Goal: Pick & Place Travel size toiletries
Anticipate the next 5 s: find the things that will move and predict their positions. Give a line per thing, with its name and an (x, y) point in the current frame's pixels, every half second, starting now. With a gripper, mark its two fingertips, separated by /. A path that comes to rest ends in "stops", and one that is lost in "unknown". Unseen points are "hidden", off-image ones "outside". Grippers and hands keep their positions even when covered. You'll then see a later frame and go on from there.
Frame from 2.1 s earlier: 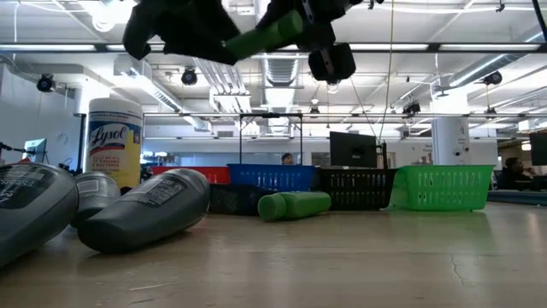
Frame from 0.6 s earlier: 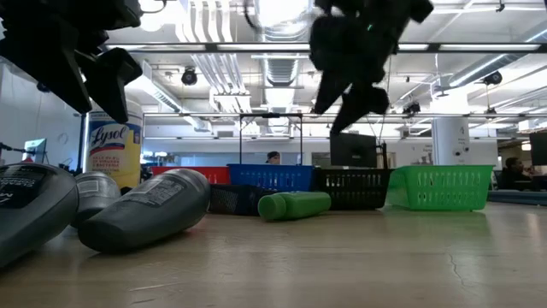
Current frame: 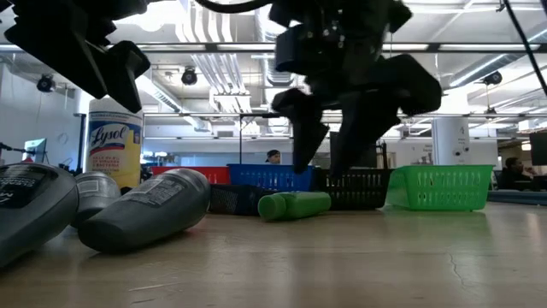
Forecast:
green travel bottle: (294, 205) (301, 205) (317, 195) (353, 115) (350, 139) (340, 169) hidden hidden hidden hidden hidden
robot's left gripper: (137, 108)/(105, 94) (134, 111)/(102, 98) (136, 112)/(106, 101) (142, 113)/(113, 103) (153, 103)/(129, 91) (155, 93)/(129, 72) (189, 81)/(169, 59) (216, 122)/(203, 111) (218, 179)/(204, 188) (220, 198)/(209, 205) (230, 202)/(222, 209)
robot's right gripper: (333, 175)/(300, 171) (331, 216)/(303, 211) (346, 216)/(324, 213) (367, 119)/(364, 123) (343, 140)/(354, 148) (332, 141)/(354, 156) (353, 113)/(370, 133) (376, 106)/(386, 121) (378, 110)/(388, 122) (374, 112)/(386, 123) (378, 115)/(388, 123)

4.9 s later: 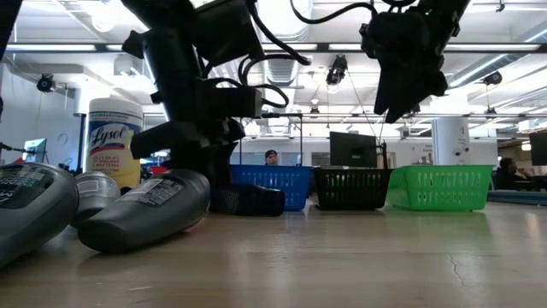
dark blue toiletry tube: (242, 199) (222, 199) (225, 147) (248, 74) (287, 39) (302, 44) (320, 37) (322, 42) (320, 46) (343, 66) (398, 114)
robot's left gripper: (227, 202)/(218, 210) (213, 204)/(210, 206) (210, 153)/(208, 154) (233, 88)/(233, 86) (273, 56)/(274, 53) (288, 60)/(289, 58) (310, 58)/(311, 55) (308, 61)/(309, 59) (306, 66)/(307, 64) (302, 74)/(307, 62) (276, 101)/(287, 80)
robot's right gripper: (378, 115)/(388, 123) (381, 117)/(391, 125) (383, 118)/(392, 125) (365, 88)/(369, 100) (354, 10)/(343, 42) (346, 15)/(338, 49) (340, 21)/(333, 52) (330, 35)/(325, 59) (328, 38)/(325, 54) (335, 59)/(334, 70) (403, 113)/(406, 120)

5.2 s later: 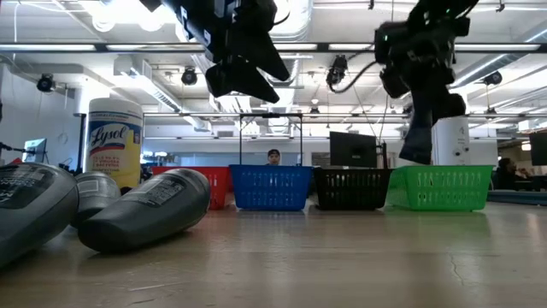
dark blue toiletry tube: (420, 133) (430, 154) (423, 169) (434, 192) (436, 197) stops
dark blue toiletry tube: (154, 200) (154, 200) (154, 200) (154, 200) (154, 200) (154, 200) (154, 200) (175, 174) (254, 98) (284, 77) (293, 76)
robot's left gripper: (276, 101)/(286, 81) (254, 119)/(261, 104) (249, 123)/(255, 109) (243, 126)/(248, 113) (152, 150)/(157, 146) (135, 188)/(155, 182) (120, 220)/(138, 217) (143, 202)/(146, 199) (242, 107)/(243, 105) (279, 91)/(281, 91) (277, 95)/(279, 95)
robot's right gripper: (419, 120)/(425, 128) (428, 143)/(435, 153) (424, 155)/(434, 168) (417, 155)/(425, 161) (392, 118)/(397, 126) (391, 117)/(397, 125) (391, 117)/(397, 125) (394, 107)/(399, 119) (338, 49)/(344, 72) (325, 47)/(335, 80) (313, 49)/(320, 70)

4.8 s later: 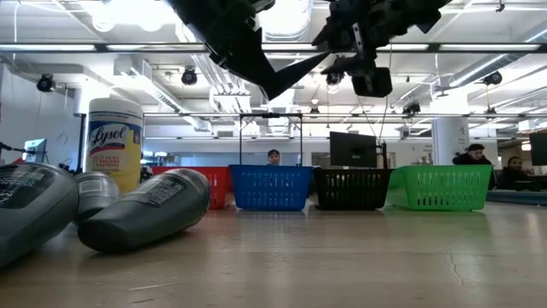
dark blue toiletry tube: (293, 75) (292, 76) (303, 97) (344, 117) (385, 136) (421, 158) (441, 187) (444, 193) stops
robot's left gripper: (279, 92)/(281, 92) (277, 95)/(279, 95) (276, 94)/(281, 94) (263, 103)/(267, 105) (251, 120)/(257, 116) (222, 129)/(228, 123) (161, 107)/(165, 90) (118, 128)/(74, 126) (118, 166)/(63, 170) (122, 190)/(59, 195) (121, 201)/(60, 208)
robot's right gripper: (314, 48)/(322, 73) (315, 55)/(318, 65) (324, 79)/(324, 79) (413, 99)/(413, 99) (429, 131)/(429, 131) (421, 153)/(421, 153) (425, 148)/(432, 147) (398, 106)/(403, 121) (403, 104)/(412, 125) (401, 107)/(410, 128) (402, 116)/(410, 133)

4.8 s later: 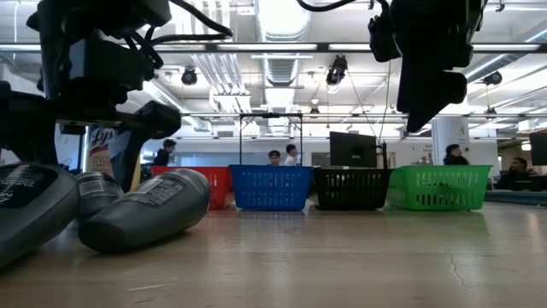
grey Dove bottle: (95, 200) (94, 198) (207, 105) (260, 60) (264, 110) (266, 156) (270, 183) (272, 190) stops
robot's left gripper: (121, 199)/(57, 206) (109, 198)/(60, 201) (200, 111)/(196, 106) (249, 68)/(256, 61) (248, 110)/(265, 96) (254, 168)/(274, 153) (262, 172)/(293, 149) (178, 129)/(173, 108) (32, 170)/outside (17, 208)/outside (7, 207)/outside
robot's right gripper: (401, 112)/(410, 132) (397, 105)/(405, 122) (337, 53)/(344, 84) (291, 29)/(301, 67) (300, 38)/(314, 72) (349, 38)/(361, 63) (354, 33)/(366, 62) (371, 52)/(385, 80) (373, 56)/(387, 84) (376, 65)/(390, 89) (377, 66)/(392, 92)

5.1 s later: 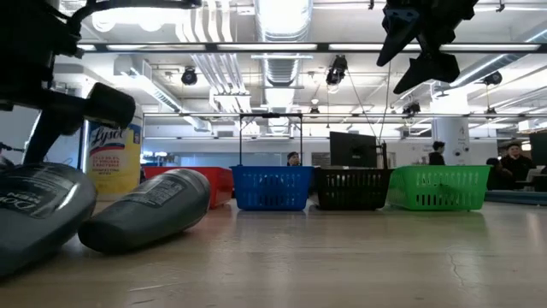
grey Dove bottle: hidden hidden (252, 104) (253, 123) (253, 142) (255, 161) (258, 177) (261, 194) stops
grey Dove bottle with dark label: (32, 217) (31, 216) (30, 215) (28, 214) (25, 213) (24, 212) (24, 212) (24, 212) (23, 213) (7, 207) (43, 155)
robot's left gripper: (6, 201)/outside (129, 123)/(90, 123) (232, 116)/(243, 105) (234, 134)/(216, 140) (257, 142)/(236, 150) (262, 153)/(239, 161) (272, 155)/(237, 169) (226, 121)/(196, 126) (92, 137)/outside (52, 224)/outside (77, 196)/outside

